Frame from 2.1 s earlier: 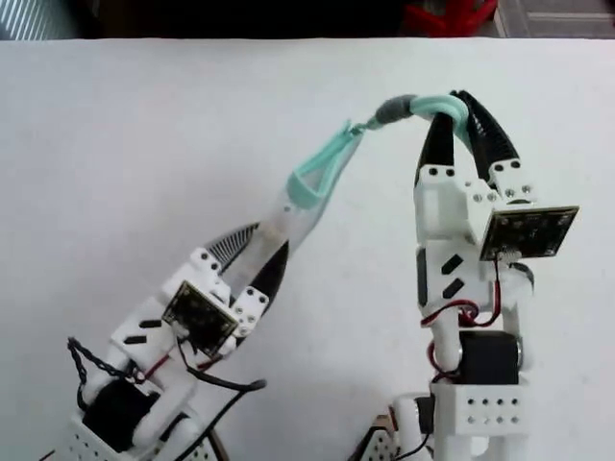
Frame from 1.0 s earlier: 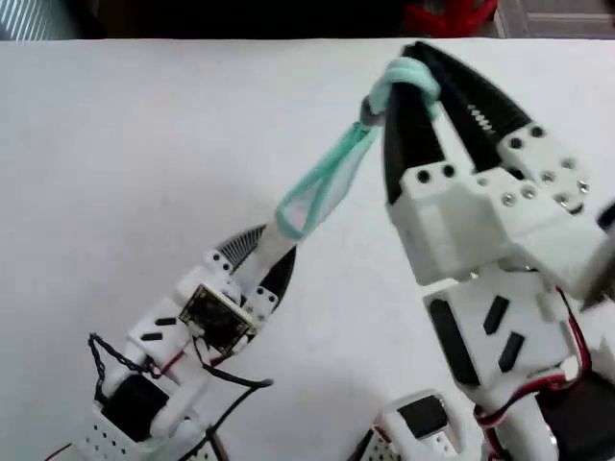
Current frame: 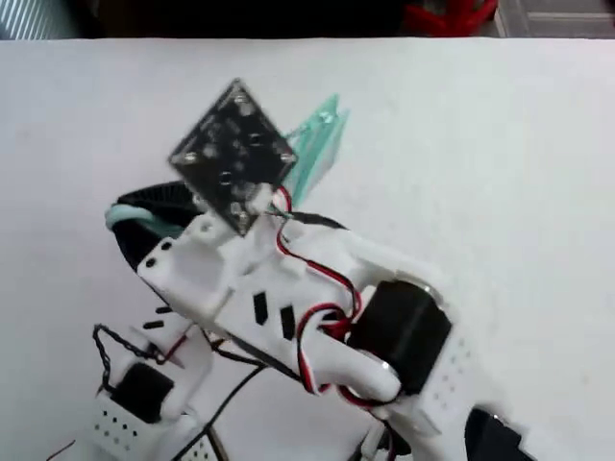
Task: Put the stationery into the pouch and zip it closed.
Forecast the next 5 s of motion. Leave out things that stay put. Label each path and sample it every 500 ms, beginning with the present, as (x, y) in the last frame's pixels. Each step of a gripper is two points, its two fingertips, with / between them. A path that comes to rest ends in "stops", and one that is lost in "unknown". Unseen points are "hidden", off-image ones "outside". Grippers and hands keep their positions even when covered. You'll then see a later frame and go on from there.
clear pouch with teal zipper: (296, 184) (307, 168) (318, 152) (329, 139) (332, 129) (337, 130) (339, 152) (315, 189) (245, 172) (255, 145) (290, 129)
left gripper: (266, 219)/(293, 240) (284, 193)/(310, 212) (302, 166)/(326, 184) (312, 149)/(335, 166) (314, 144)/(336, 160) (319, 145)/(341, 162) (320, 160)/(343, 176) (304, 190)/(325, 206) (231, 177)/(253, 195) (246, 146)/(266, 163) (287, 123)/(306, 139)
right gripper: (111, 207)/(119, 198) (134, 190)/(142, 180) (157, 172)/(165, 162) (136, 180)/(143, 170) (98, 199)/(105, 188) (100, 182)/(142, 135) (179, 90)/(257, 46) (409, 35)/(480, 29) (488, 128)/(544, 117) (501, 168)/(558, 157) (495, 190)/(553, 182)

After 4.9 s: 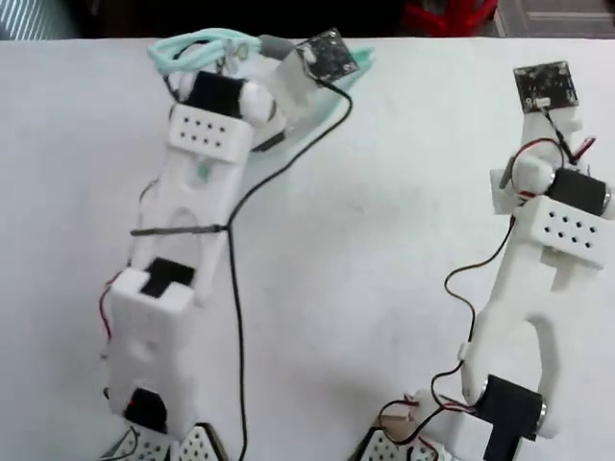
clear pouch with teal zipper: (281, 125) (333, 152) (344, 179) (344, 201) (344, 201) (343, 201) (342, 204) (341, 206) (342, 206) (324, 212) (307, 218)
orange pen: hidden hidden hidden (346, 203) (346, 203) (346, 203) (347, 206) (343, 206) (345, 208) (327, 216) (313, 224)
dark pen: hidden hidden hidden (308, 188) (308, 188) (308, 190) (304, 197) (304, 201) (305, 201) (287, 207) (271, 213)
left gripper: (279, 119)/(296, 135) (325, 151)/(346, 180) (258, 134)/(286, 155) (186, 118)/(221, 125) (215, 147)/(243, 152) (251, 169)/(270, 176) (259, 181)/(274, 188) (251, 184)/(266, 190) (187, 162)/(207, 166) (148, 160)/(165, 161) (135, 163)/(146, 163)
right gripper: (507, 182)/(568, 175) (476, 198)/(534, 192) (465, 202)/(523, 197) (455, 205)/(512, 202) (443, 207)/(489, 207) (436, 197)/(469, 196) (414, 187)/(443, 182) (405, 183)/(435, 178) (427, 164)/(455, 163) (411, 165)/(436, 165) (393, 155)/(421, 154)

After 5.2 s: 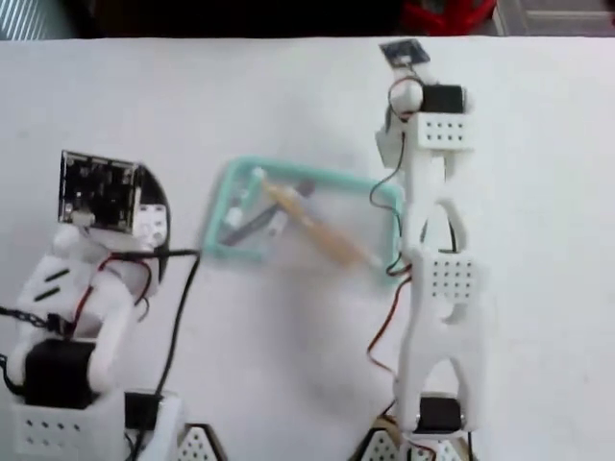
left gripper: (131, 164)/(141, 164) (44, 181)/(52, 180) (0, 238)/(9, 236) (0, 243)/(3, 241) (51, 238)/(56, 236) (102, 233)/(109, 230) (153, 228)/(162, 225) (156, 292)/(169, 293) (157, 308)/(171, 309) stops
right gripper: (390, 145)/(419, 144) (422, 131)/(461, 125) (505, 255)/(518, 253) outside outside outside (385, 241)/(396, 240) (381, 293)/(392, 290) (394, 312)/(406, 310) (406, 318)/(417, 317) (406, 317)/(417, 316)

